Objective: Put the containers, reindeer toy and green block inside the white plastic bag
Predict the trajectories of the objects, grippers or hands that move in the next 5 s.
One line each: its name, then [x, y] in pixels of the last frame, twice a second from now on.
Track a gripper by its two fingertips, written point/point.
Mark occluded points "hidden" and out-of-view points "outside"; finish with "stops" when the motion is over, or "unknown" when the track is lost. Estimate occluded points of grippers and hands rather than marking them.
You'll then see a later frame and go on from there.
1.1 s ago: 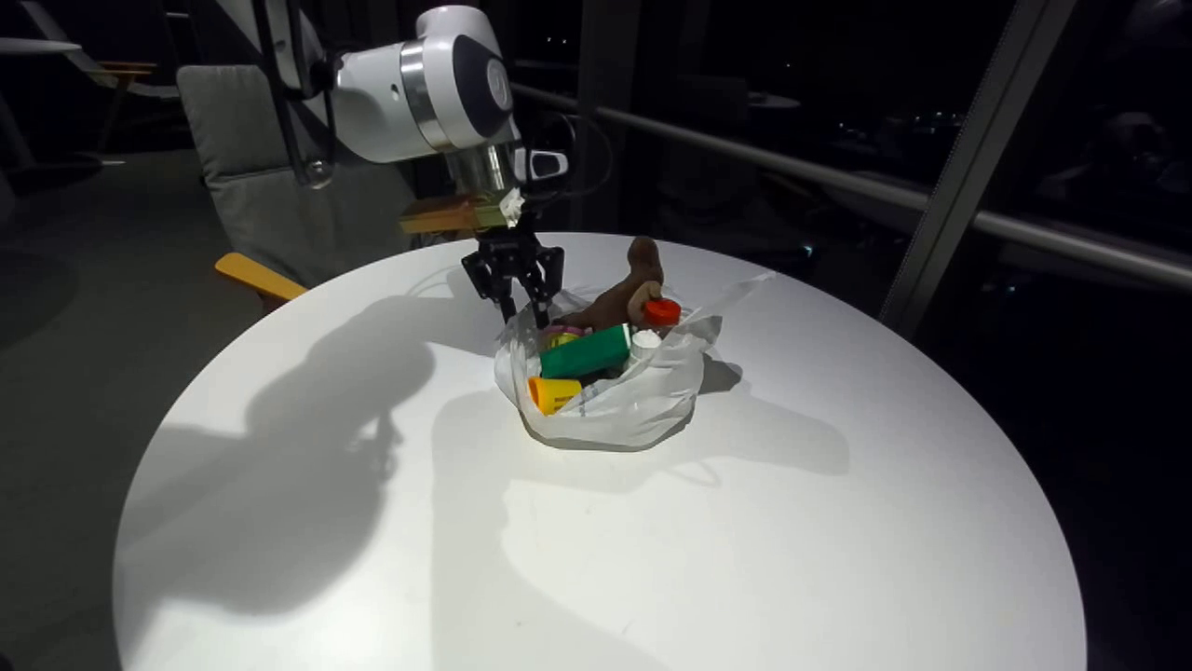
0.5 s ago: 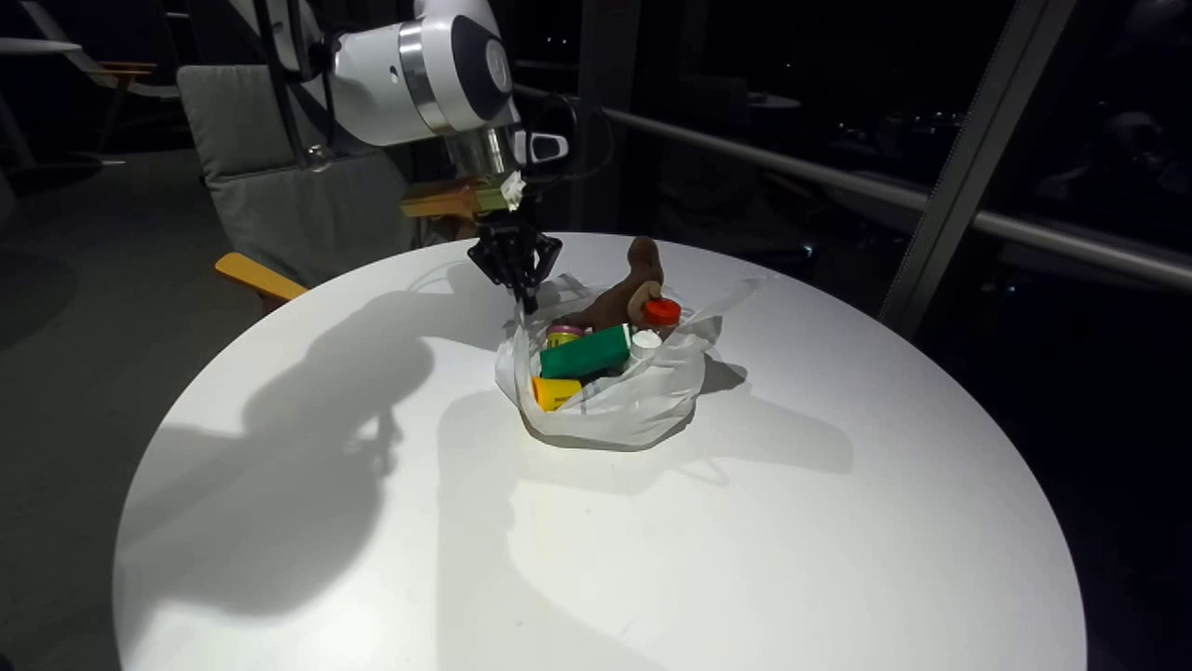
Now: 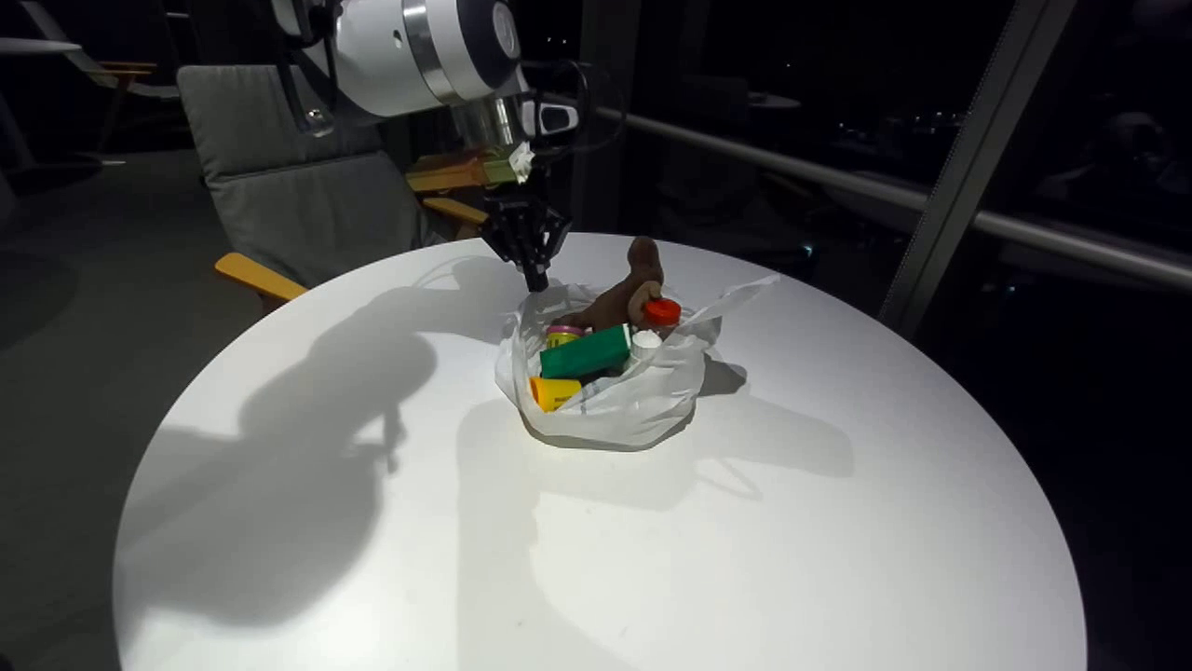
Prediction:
gripper: [544, 289]/[538, 289] [547, 286]/[543, 286] [545, 285]/[505, 283] [546, 301]/[485, 297] [539, 314]/[496, 311] [523, 319]/[515, 318] [524, 325]/[521, 325] [529, 309]/[526, 308] [524, 283]/[521, 282] [518, 278]/[516, 277] [523, 259]/[520, 259]

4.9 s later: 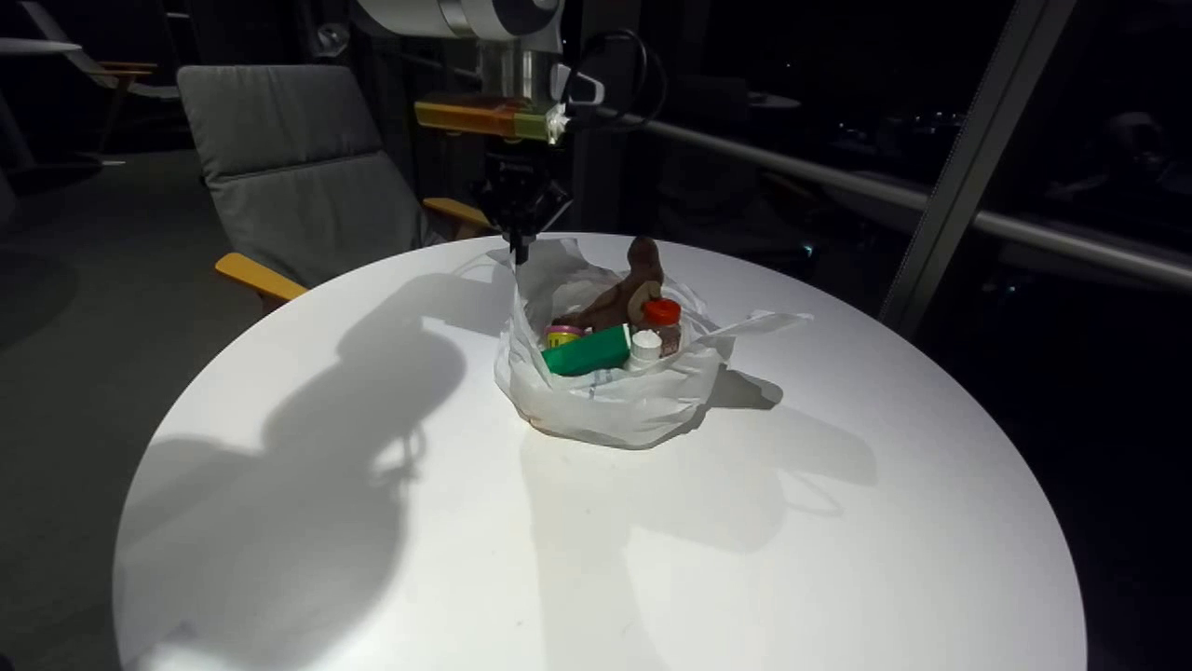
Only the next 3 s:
gripper: [523, 263]/[521, 263] [520, 250]/[518, 250] [519, 237]/[502, 235] [526, 210]/[467, 205] [528, 260]/[442, 252] [455, 377]/[350, 351] [436, 380]/[329, 353]

